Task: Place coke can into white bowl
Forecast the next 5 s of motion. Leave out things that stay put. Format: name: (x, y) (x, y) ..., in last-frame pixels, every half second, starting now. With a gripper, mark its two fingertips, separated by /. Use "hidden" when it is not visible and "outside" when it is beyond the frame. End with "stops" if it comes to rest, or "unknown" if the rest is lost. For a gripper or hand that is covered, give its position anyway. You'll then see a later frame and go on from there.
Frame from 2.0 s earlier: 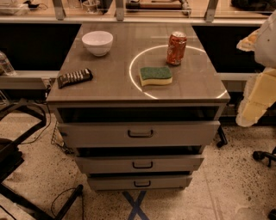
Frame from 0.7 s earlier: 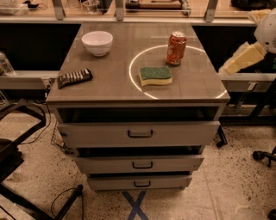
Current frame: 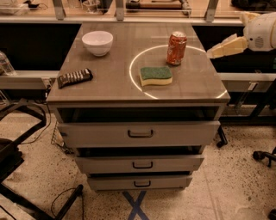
red coke can: (177, 49) (177, 49) (177, 49) (177, 49) (177, 49) (176, 47) (176, 47) (173, 44) (165, 25) (153, 8) (134, 2)
robot gripper: (208, 54)/(241, 15) (201, 54)/(233, 20) (188, 52)/(218, 24) (173, 50)/(199, 28) (164, 48)/(182, 34) (166, 45)/(173, 37) (166, 45)/(172, 37) (163, 41)/(170, 33) (155, 21)/(161, 15) (141, 4)/(148, 0) (123, 0)/(131, 0)

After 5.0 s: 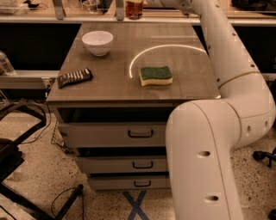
red coke can: (134, 2) (117, 5) (110, 11) (108, 15) (108, 13) (106, 12) (100, 12) (93, 16) (89, 22) (92, 24) (94, 26)
robot gripper: (123, 0)/(131, 0) (105, 1)/(113, 0) (98, 6)/(107, 2) (95, 10)/(105, 3) (95, 9)/(105, 2) (92, 8)/(102, 1) (85, 8)/(96, 1) (79, 12)/(89, 5) (77, 20)/(86, 12) (80, 22)/(89, 14) (83, 23)/(91, 15)

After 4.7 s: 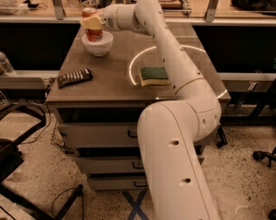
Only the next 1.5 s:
red coke can: (92, 25) (96, 27) (99, 30) (99, 31)
robot gripper: (81, 23)/(89, 14) (84, 23)/(93, 15) (87, 26)/(96, 18) (86, 27)/(96, 20)

